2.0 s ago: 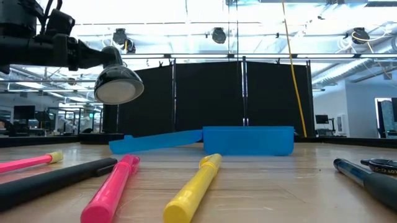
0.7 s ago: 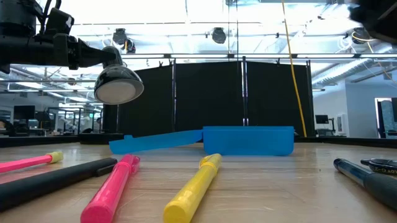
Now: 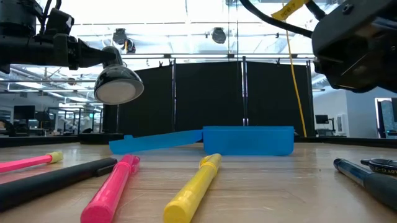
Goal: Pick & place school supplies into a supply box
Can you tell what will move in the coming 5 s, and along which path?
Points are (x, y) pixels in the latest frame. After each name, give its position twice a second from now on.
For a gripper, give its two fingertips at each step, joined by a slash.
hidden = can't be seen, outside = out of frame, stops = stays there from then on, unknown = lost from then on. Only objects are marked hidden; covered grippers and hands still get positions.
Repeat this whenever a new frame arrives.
black gel pen: (381, 166) (382, 164) (379, 164) (330, 88) (284, 28) (261, 65) (244, 98) (248, 115) hidden hidden hidden
robot's right gripper: outside outside outside (387, 123)/(390, 124) (266, 36)/(268, 38) (232, 72)/(233, 73) (238, 111)/(239, 112) (241, 128)/(243, 129) (244, 142)/(246, 143) (240, 149)/(243, 151) (233, 126)/(243, 133)

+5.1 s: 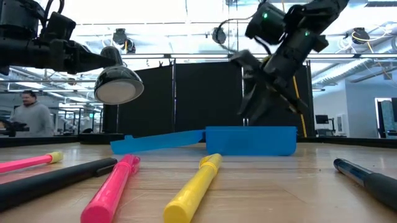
robot's left gripper: (116, 61)/(115, 61) (115, 66)/(115, 65) (110, 90)/(110, 89) (103, 83)/(103, 83) (91, 62)/(91, 62) (62, 83)/(63, 82) (71, 104)/(73, 104) (30, 108)/(31, 108) (48, 121)/(65, 120) (55, 131)/(80, 131) (38, 163)/(65, 163)
robot's right gripper: (235, 116)/(243, 124) (245, 23)/(245, 24) (280, 46)/(280, 46) (300, 57)/(300, 57) (305, 59)/(305, 59) (322, 22)/(322, 22) (363, 11)/(363, 11) (333, 35)/(333, 35) (328, 36)/(328, 36) (334, 33)/(334, 33) (335, 33)/(335, 33)

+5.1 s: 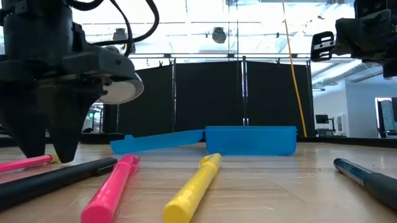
pink pencil with yellow eraser: (31, 162) (30, 162) (29, 160) (44, 73) (90, 35) (143, 15) (193, 46) (231, 99) hidden hidden hidden
robot's left gripper: (39, 167)/(67, 166) (37, 181)/(57, 182) (40, 179)/(42, 179) (74, 87)/(76, 86) (126, 9)/(127, 8) outside (215, 39)/(216, 38) (235, 96)/(237, 95) (228, 108)/(230, 107) (227, 128)/(228, 127) (224, 138)/(226, 138)
robot's right gripper: (335, 33)/(335, 33) (335, 35)/(335, 35) (335, 35)/(335, 35) (335, 35)/(335, 35) (335, 35)/(335, 35) (310, 51)/(310, 51) (310, 48)/(310, 48) stops

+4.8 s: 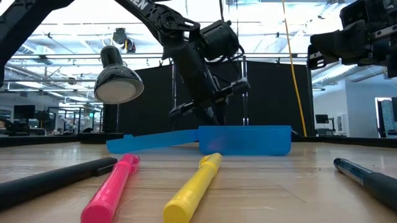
robot's left gripper: (225, 134)/(227, 133) (223, 138)/(232, 135) (227, 78)/(234, 76) (158, 9)/(158, 8) (123, 12)/(123, 12) (102, 44)/(102, 44) (120, 60)/(120, 60) (122, 64)/(121, 63) (121, 64)/(121, 64) (122, 64)/(121, 63) (122, 54)/(122, 54)
robot's right gripper: (310, 48)/(310, 48) (310, 48)/(310, 48) (310, 48)/(310, 48) (310, 54)/(310, 54) (311, 60)/(311, 60) (311, 58)/(311, 58) (295, 68)/(295, 68) (262, 102)/(262, 102) (267, 132)/(267, 132) (259, 142)/(259, 142) (258, 44)/(258, 44)

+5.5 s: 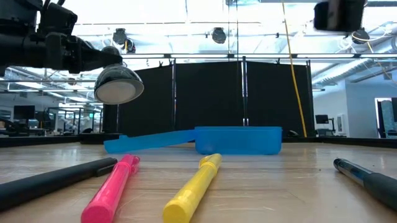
dark pen with gray grip: (370, 180) (370, 180) (370, 180) (370, 180) (371, 183) (372, 186) (377, 182) (383, 175) (387, 171) stops
robot's left gripper: (122, 56)/(122, 56) (122, 66)/(121, 66) (121, 69)/(120, 69) (121, 68)/(120, 68) (121, 68)/(120, 69) (121, 68)/(120, 69) (121, 68)/(120, 69) (121, 68)/(120, 68) (121, 69)/(120, 69) (121, 69)/(120, 70) (121, 67)/(120, 66)
robot's right gripper: outside outside outside (316, 81)/(362, 99) (353, 183)/outside outside outside (359, 137)/(375, 143) (255, 49)/(263, 56) (253, 37)/(253, 37) (318, 49)/(318, 49)

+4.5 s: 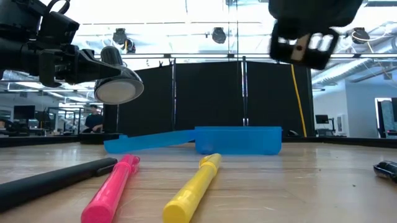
dark pen with gray grip: (387, 171) (387, 171) (387, 171) (387, 171) (387, 171) (387, 171) (387, 171) (387, 171) hidden (374, 152) (345, 111)
robot's left gripper: (121, 69)/(120, 70) (121, 67)/(120, 66) (122, 69)/(122, 68) (121, 76)/(121, 75) (121, 78)/(121, 78) (121, 79)/(121, 78) (120, 82)/(121, 81) (119, 89)/(119, 88) stops
robot's right gripper: (258, 37)/(258, 37) (326, 50)/(326, 50) (344, 51)/(340, 52) (382, 101)/(336, 97) (390, 95)/(330, 87) outside outside/(368, 132) outside/(363, 210) outside outside (374, 158)/(366, 156)

